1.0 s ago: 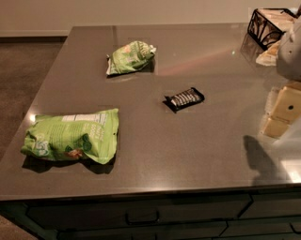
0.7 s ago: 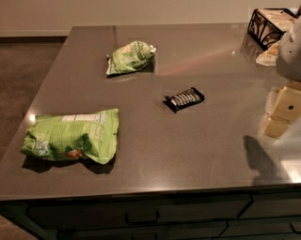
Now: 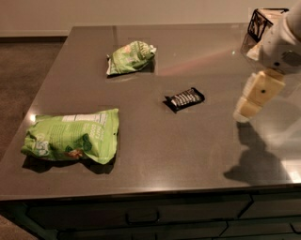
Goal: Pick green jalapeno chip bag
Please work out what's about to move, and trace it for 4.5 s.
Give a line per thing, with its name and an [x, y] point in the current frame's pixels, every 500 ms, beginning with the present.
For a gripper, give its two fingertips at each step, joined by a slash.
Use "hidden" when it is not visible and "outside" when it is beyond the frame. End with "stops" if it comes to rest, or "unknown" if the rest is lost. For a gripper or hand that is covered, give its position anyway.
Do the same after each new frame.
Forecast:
small green jalapeno chip bag: [131, 58] [131, 58] [131, 58] [131, 58] [131, 58] [131, 58] [131, 58] [129, 58] [123, 58] [126, 47]
robot gripper: [239, 119]/[248, 55] [214, 101]/[237, 52] [194, 88]/[222, 47] [176, 77]/[204, 42] [158, 66]/[186, 37] [145, 63]/[172, 34] [136, 61]/[160, 35] [133, 60]/[150, 39] [137, 57]/[139, 47] [140, 41]/[140, 33]

